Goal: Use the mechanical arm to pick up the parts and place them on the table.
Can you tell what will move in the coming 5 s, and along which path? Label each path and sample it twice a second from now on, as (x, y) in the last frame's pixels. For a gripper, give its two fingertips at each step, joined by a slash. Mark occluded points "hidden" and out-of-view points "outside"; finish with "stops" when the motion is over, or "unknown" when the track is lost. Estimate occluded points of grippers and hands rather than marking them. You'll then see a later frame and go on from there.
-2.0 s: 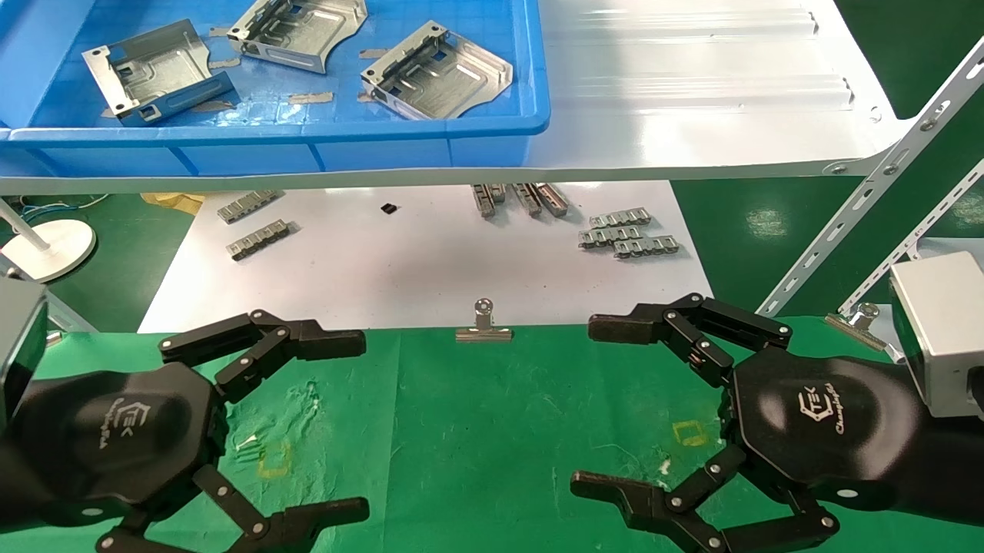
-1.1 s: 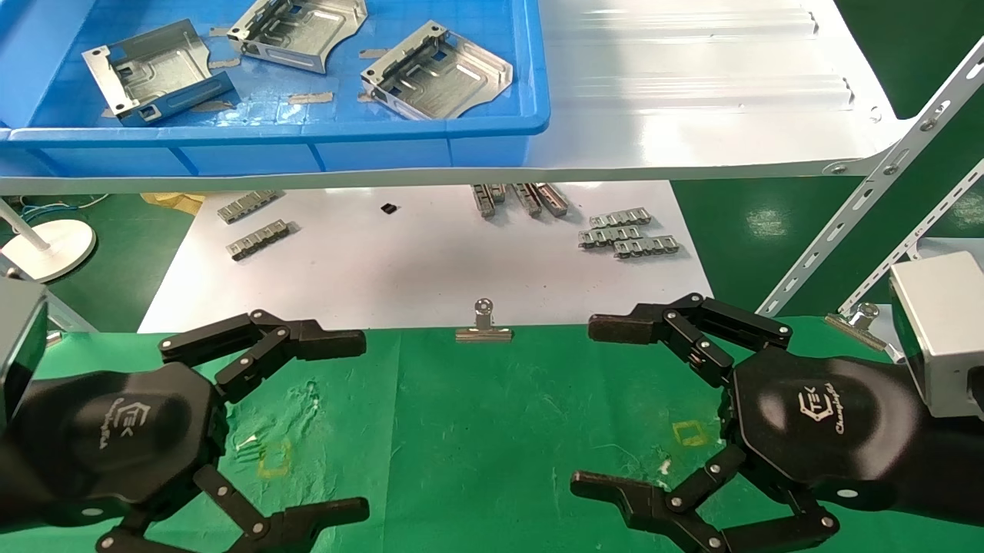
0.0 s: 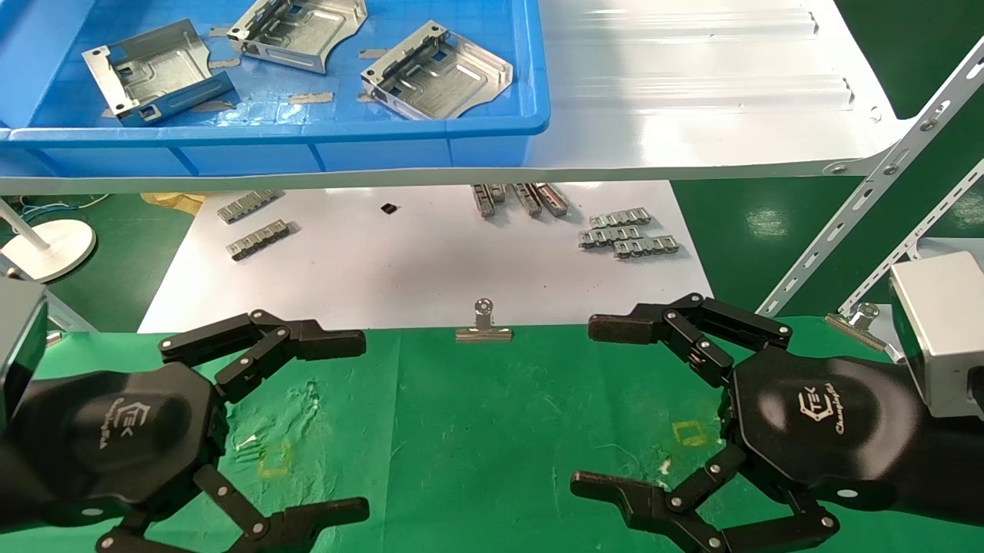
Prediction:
robot's left gripper: (384, 495)/(379, 357) (384, 495)/(379, 357) (384, 495)/(379, 357) (384, 495)/(379, 357) (384, 495)/(379, 357) (384, 495)/(379, 357) (368, 361)/(348, 244) (334, 43)/outside (321, 24)/outside (320, 35)/(268, 5) (307, 26)/(274, 9)
robot's right gripper: (663, 454)/(660, 331) (663, 454)/(660, 331) (663, 454)/(659, 331) (657, 446)/(654, 335) (642, 420)/(642, 352) (635, 395)/(635, 372) (634, 386)/(634, 380) (634, 386)/(634, 380) (634, 386)/(634, 380) (634, 388)/(634, 378) (637, 406)/(638, 363)

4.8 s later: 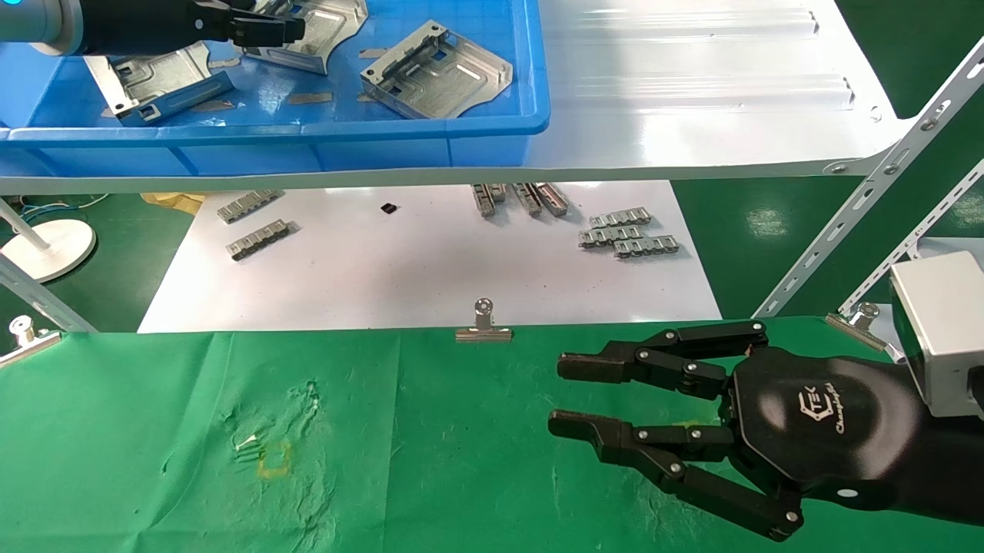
stamped metal bracket: (298, 26) (305, 21) (331, 19) (327, 192) (295, 390) (276, 447) stops
robot's left gripper: (313, 31)/(270, 9) (299, 13)/(280, 3) outside (338, 123)/(335, 110) (317, 348)/(318, 337) (293, 399)/(294, 388) (296, 363)/(293, 342) (300, 361)/(292, 313) (314, 367)/(301, 297) (337, 371)/(321, 290) (358, 393)/(343, 299)
robot's right gripper: (635, 397)/(635, 371) (644, 423)/(643, 350) (658, 447)/(656, 334) (663, 454)/(660, 331) stops

